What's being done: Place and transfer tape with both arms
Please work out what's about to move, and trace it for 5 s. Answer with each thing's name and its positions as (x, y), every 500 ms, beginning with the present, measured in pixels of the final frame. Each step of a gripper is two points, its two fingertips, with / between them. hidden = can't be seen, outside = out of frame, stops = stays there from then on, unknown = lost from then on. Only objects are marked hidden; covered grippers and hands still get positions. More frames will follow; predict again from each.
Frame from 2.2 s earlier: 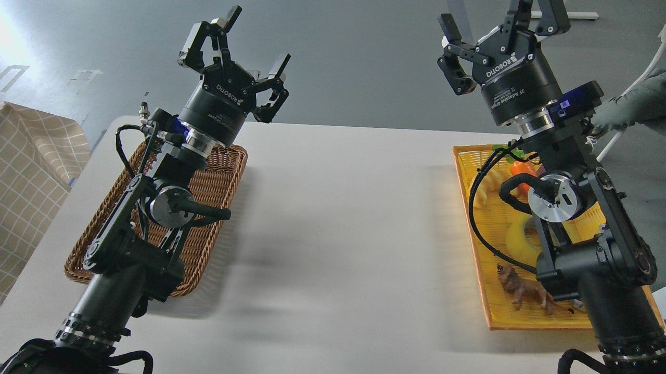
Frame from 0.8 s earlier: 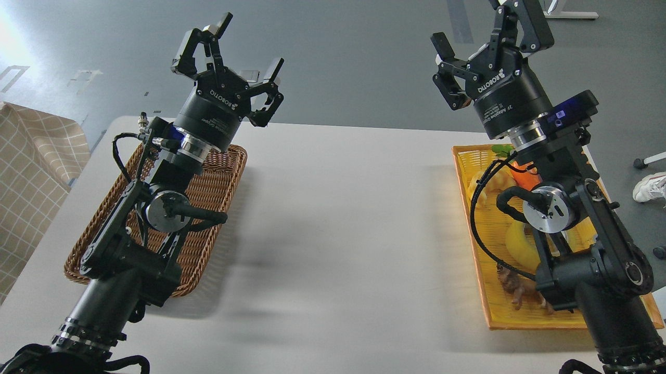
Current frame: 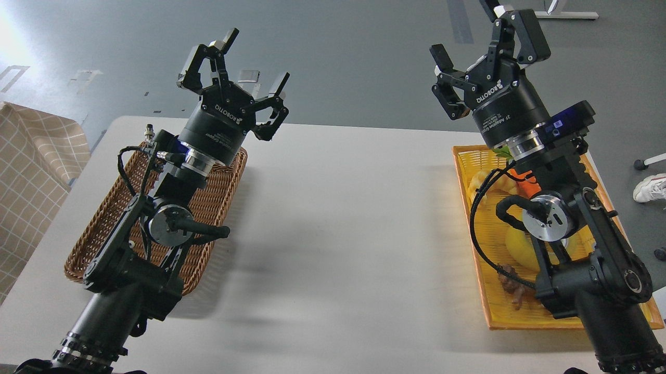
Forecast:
robot's left gripper: (234, 32)/(281, 71) (231, 27)/(280, 67) (231, 28)/(277, 69) (234, 28)/(280, 68) (222, 11)/(270, 55) (205, 4)/(257, 48) (209, 13)/(259, 56) (203, 21)/(255, 64) (196, 30)/(250, 70) (193, 43)/(247, 80) (189, 50)/(242, 85)
robot's right gripper: outside/(438, 42) outside/(438, 42) outside/(437, 39) outside/(437, 41) outside/(442, 34) outside/(432, 37) outside/(442, 22) outside outside/(467, 27) (499, 22)/(516, 46) (549, 7)/(560, 34)

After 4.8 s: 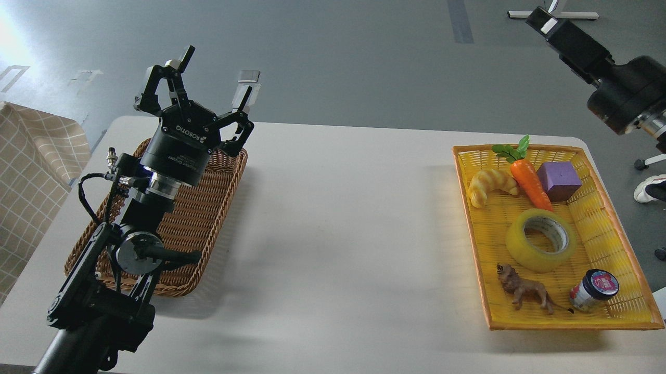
robot's left gripper: (191, 49)/(244, 85) (187, 48)/(240, 84) (177, 47)/(232, 82) (177, 48)/(231, 83) (177, 49)/(231, 84) (176, 49)/(230, 83) (174, 49)/(229, 83) stops
robot's right gripper: (530, 12)/(548, 33) (569, 4)/(577, 36) (581, 58)/(613, 79) (577, 144)/(629, 139) (575, 181)/(624, 182) (569, 203)/(614, 206) (564, 216)/(601, 219) (552, 227)/(589, 229) (543, 231)/(585, 234) (551, 233)/(586, 236) (547, 230)/(577, 233)

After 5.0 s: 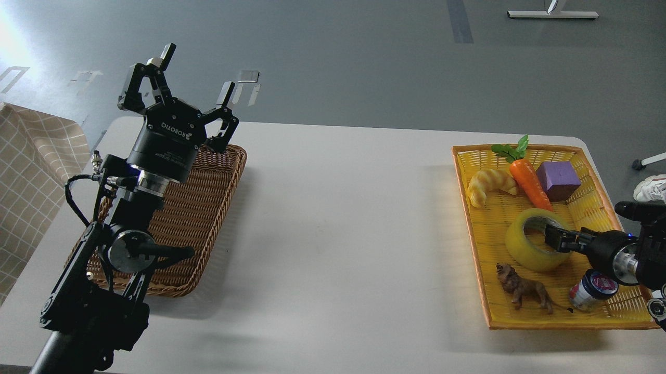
yellow tape roll: (539, 240) (539, 240) (539, 240) (544, 215) (552, 168) (561, 120) (477, 119) (403, 156) (354, 185) (354, 207) (359, 216)
robot's left gripper: (171, 47)/(226, 81) (170, 46)/(225, 81) (166, 45)/(222, 79) (164, 45)/(220, 78) (164, 46)/(220, 79) (167, 49)/(222, 82) (167, 56)/(221, 89) (150, 57)/(206, 89) (138, 53)/(196, 85) (137, 59)/(194, 90) (133, 62)/(190, 93)
robot's right gripper: (547, 230)/(577, 233) (546, 228)/(574, 231) (549, 230)/(569, 232) (548, 234)/(561, 236) (551, 231)/(559, 233) (579, 135)/(587, 137) (470, 103)/(477, 103) (388, 144)/(394, 142) (364, 177)/(370, 176) (365, 197)/(372, 195) (369, 209)/(382, 205)

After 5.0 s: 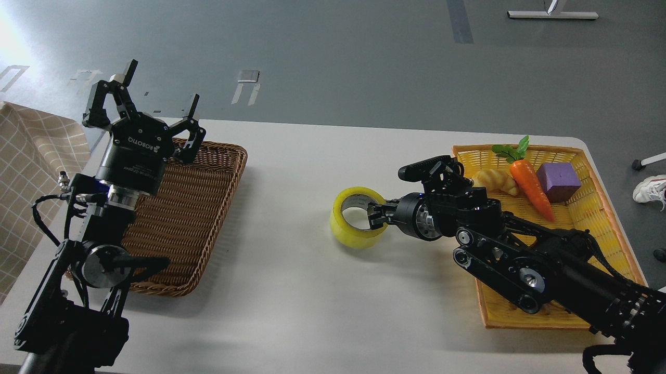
robot's left gripper: (132, 63)/(190, 93) (127, 66)/(185, 96) (125, 65)/(184, 95) (103, 54)/(162, 85) (98, 35)/(160, 69) (113, 19)/(173, 56) (215, 10)/(235, 52) (305, 77)/(271, 86) (315, 152)/(276, 150) (310, 167)/(272, 166) (323, 190)/(284, 186)
robot's right gripper: (367, 210)/(383, 205) (348, 218)/(380, 209) (374, 110)/(413, 113) outside/(479, 27) outside/(563, 2) outside/(569, 21) outside/(565, 28) outside/(565, 30) outside/(558, 5) outside/(542, 2) outside

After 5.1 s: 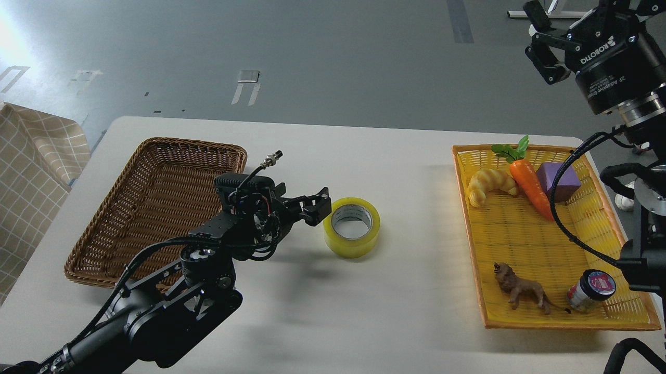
yellow tape roll: (352, 226) (352, 226) (352, 226) (352, 226) (352, 226) (351, 227) (349, 230) (349, 220) (345, 170) (266, 122) (194, 139)
robot's left gripper: (326, 191)/(286, 187) (345, 195)/(306, 190) (352, 204)/(314, 199) (354, 213)/(316, 207) (354, 219)/(319, 213) (349, 221)/(320, 215) (337, 218)/(328, 216) (336, 215)/(332, 214) (336, 153)/(332, 151) (247, 109)/(242, 108) (181, 127)/(176, 126)
robot's right gripper: outside outside/(533, 6) outside/(533, 12) outside/(532, 18) outside/(531, 29) outside/(531, 36) outside/(532, 41) outside/(532, 50) (584, 0)/(532, 51) (576, 4)/(529, 54) (567, 8)/(521, 58)

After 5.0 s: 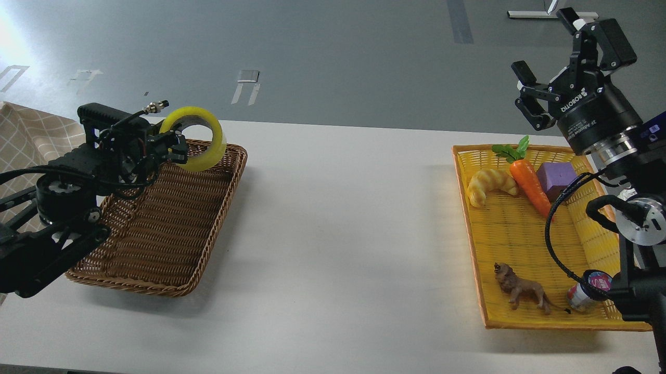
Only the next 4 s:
yellow tape roll: (193, 139) (172, 167) (163, 191) (163, 198) (164, 204) stops
robot's left gripper: (180, 127)/(175, 126) (150, 160)/(145, 158) (144, 182)/(139, 180) (152, 192)/(137, 188) (161, 193)/(127, 185) (164, 189)/(129, 182) (190, 133)/(156, 135) (180, 6)/(188, 42) outside
robot's right gripper: (566, 8)/(521, 58) (560, 13)/(516, 62) (558, 18)/(515, 66) (562, 19)/(518, 67) (559, 32)/(517, 78) (558, 36)/(516, 82) (559, 33)/(517, 80) (568, 13)/(523, 63) outside/(474, 27)

